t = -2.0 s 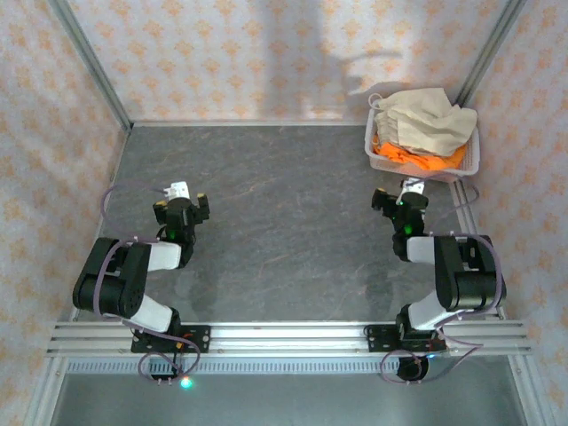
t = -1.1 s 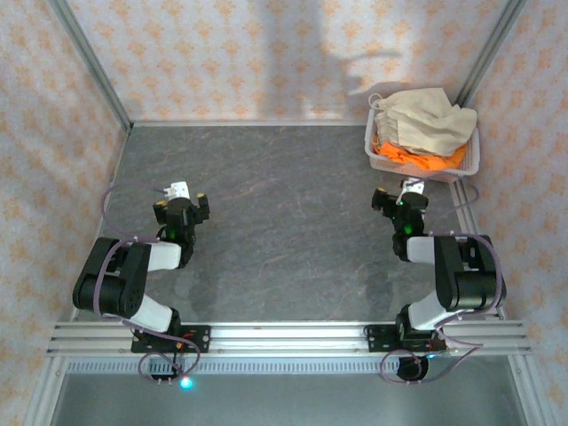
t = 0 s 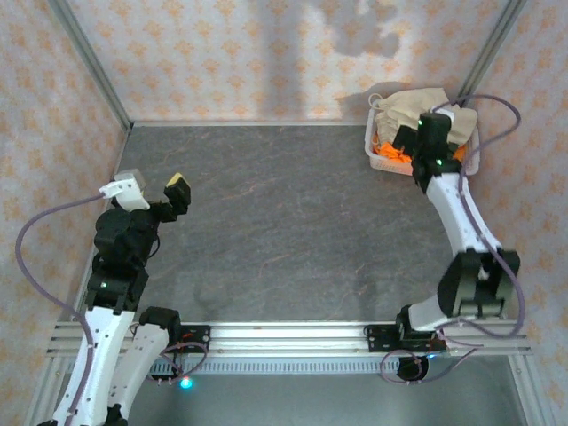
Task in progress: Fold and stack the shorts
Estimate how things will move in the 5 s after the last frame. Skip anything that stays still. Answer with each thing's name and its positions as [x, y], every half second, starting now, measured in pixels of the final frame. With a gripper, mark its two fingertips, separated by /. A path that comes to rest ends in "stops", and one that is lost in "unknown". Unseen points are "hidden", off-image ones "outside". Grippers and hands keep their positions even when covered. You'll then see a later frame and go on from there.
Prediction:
beige drawstring shorts: [423, 122] [423, 122] [423, 120] [362, 124] [302, 146] [253, 240] [255, 238] [255, 238] [255, 237] [254, 232] [256, 230]
robot's left gripper: [142, 181]/[178, 175] [160, 200]/[195, 201] [157, 204]/[193, 204] [156, 205]/[192, 205] [154, 205]/[190, 204] [150, 207]/[187, 206] [163, 212]/[193, 198] [174, 228]/[198, 208] [174, 232]/[197, 209] [177, 233]/[198, 211] [192, 236]/[209, 212]
robot's right gripper: [407, 135]/[441, 146] [398, 128]/[417, 133] [406, 128]/[406, 128] [404, 73]/[404, 73] [282, 99]/[282, 99] [306, 153]/[324, 150] [295, 211]/[315, 202] [255, 282]/[266, 264] [252, 283]/[257, 275] [269, 231]/[269, 231] [293, 229]/[293, 229]

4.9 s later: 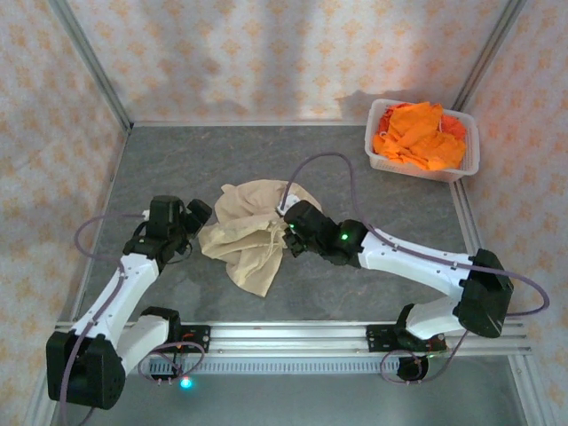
beige drawstring shorts: [256, 230] [257, 230] [252, 181] [261, 139] [253, 188] [248, 216] [248, 216] [259, 211] [272, 206] [270, 208] [268, 209]
robot's left gripper: [188, 234]/[205, 210] [210, 236]/[214, 230] [207, 135]/[207, 135] [195, 122]/[195, 122] [186, 231]/[189, 229] [152, 216]/[178, 196] [184, 222]/[211, 203] [190, 236]/[215, 218] [201, 199]/[225, 180] [221, 171]/[237, 160] [222, 174]/[228, 171]
robot's right gripper: [291, 227]/[291, 227] [299, 231]/[299, 231] [312, 149]/[312, 149] [319, 123]/[319, 123] [301, 255]/[302, 254] [281, 265]/[303, 246] [282, 213]/[309, 216] [297, 191]/[324, 194] [300, 183]/[328, 187] [300, 230]/[326, 238] [303, 232]/[328, 241]

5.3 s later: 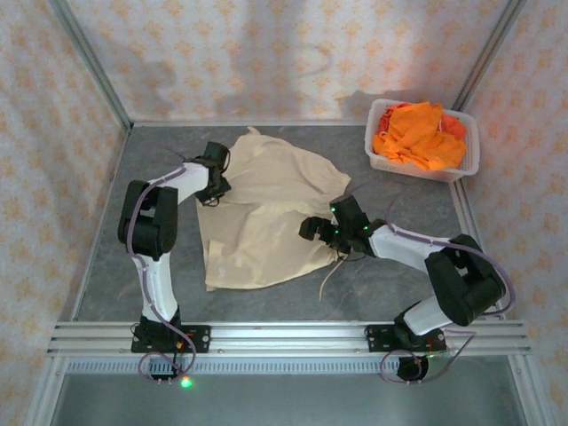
robot's left gripper: [212, 195]/[213, 195] [192, 195]/[211, 180] [217, 215]/[239, 196] [219, 238]/[238, 217] [211, 220]/[228, 199] [191, 230]/[209, 206] [202, 276]/[219, 254] [207, 277]/[216, 264] [212, 264]/[212, 264] [195, 251]/[195, 251] [195, 253]/[195, 253]
robot's right gripper: [304, 232]/[329, 241] [309, 237]/[335, 245] [308, 181]/[334, 191] [303, 184]/[327, 195] [307, 171]/[330, 185] [311, 163]/[337, 171] [325, 206]/[352, 192] [331, 217]/[356, 196] [327, 231]/[345, 208] [325, 265]/[329, 243] [326, 258]/[328, 242]

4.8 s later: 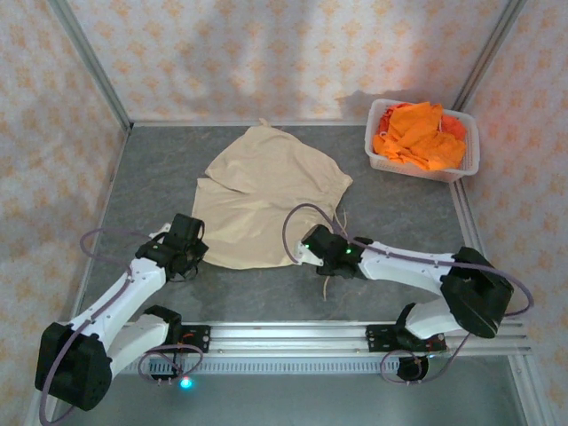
beige drawstring shorts: [266, 200] [266, 200] [259, 191] [239, 203] [232, 208] [240, 202] [246, 203] [246, 203] [247, 204] [253, 208] [254, 221]
robot's left gripper: [195, 253]/[195, 253] [194, 253]/[194, 253] [174, 227]/[174, 227] [149, 186]/[149, 186] [169, 143]/[169, 143] [206, 128]/[206, 128] [231, 135]/[235, 133] [201, 127]/[231, 112] [205, 190]/[229, 175] [204, 215]/[226, 198] [199, 241]/[220, 223]
robot's right gripper: [325, 261]/[328, 242] [328, 250]/[328, 247] [318, 238]/[318, 238] [302, 254]/[302, 254] [299, 247]/[299, 247] [304, 235]/[304, 235] [312, 237]/[319, 232] [286, 214]/[311, 202] [246, 250]/[271, 247] [280, 249]/[305, 246] [288, 250]/[312, 241]

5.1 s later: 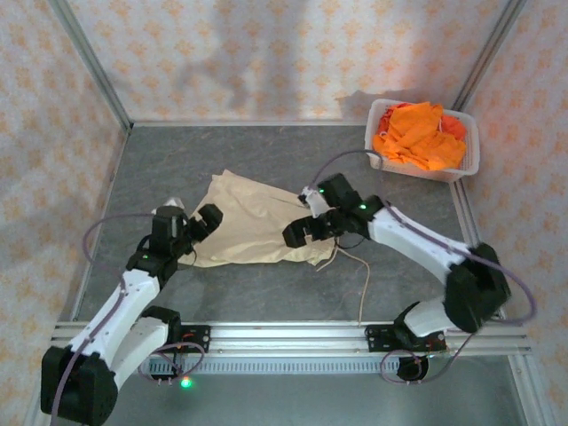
beige drawstring shorts: [255, 224] [260, 224] [266, 224] [271, 225] [271, 225] [269, 223] [272, 222] [309, 221] [309, 226] [294, 230] [294, 230]
robot's left gripper: [196, 230]/[217, 212] [208, 233]/[228, 215] [209, 244]/[229, 225] [208, 233]/[228, 215] [209, 236]/[229, 218] [209, 238]/[230, 220] [209, 238]/[230, 220] [209, 238]/[230, 220] [208, 237]/[230, 219] [206, 233]/[227, 215] [259, 211]/[284, 205]
robot's right gripper: [286, 240]/[310, 231] [284, 229]/[308, 235] [291, 236]/[317, 244] [312, 217]/[340, 221] [339, 220]/[359, 231] [334, 227]/[345, 235] [342, 227]/[344, 228] [375, 206]/[377, 205] [343, 189]/[345, 187] [261, 231]/[281, 221] [318, 202]/[343, 204]

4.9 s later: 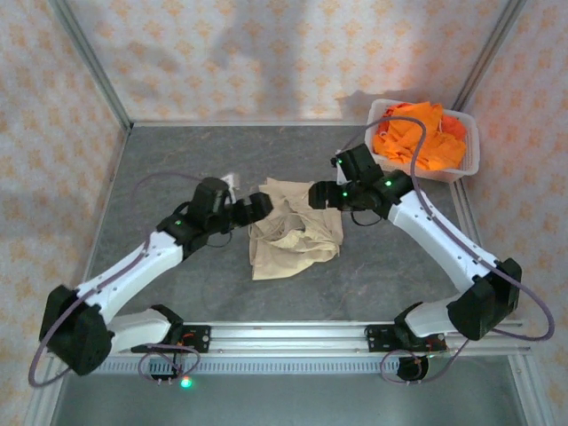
beige drawstring shorts: [294, 230] [294, 230] [291, 233] [287, 235] [285, 236] [288, 236] [280, 237] [276, 237] stops
robot's left gripper: [246, 212]/[269, 203] [280, 226]/[302, 226] [291, 235]/[296, 235] [272, 253]/[273, 253] [278, 227]/[278, 227] [307, 201]/[307, 201] [257, 259]/[257, 259] [237, 237]/[255, 231] [243, 221]/[263, 214] [255, 219]/[261, 218] [252, 198]/[252, 198]
robot's right gripper: [314, 199]/[339, 199] [323, 204]/[347, 208] [314, 188]/[332, 196] [282, 197]/[299, 201] [290, 200]/[309, 203] [354, 172]/[375, 184] [327, 191]/[347, 201] [312, 209]/[333, 215] [317, 207]/[340, 213] [320, 213]/[344, 218] [320, 216]/[344, 221]

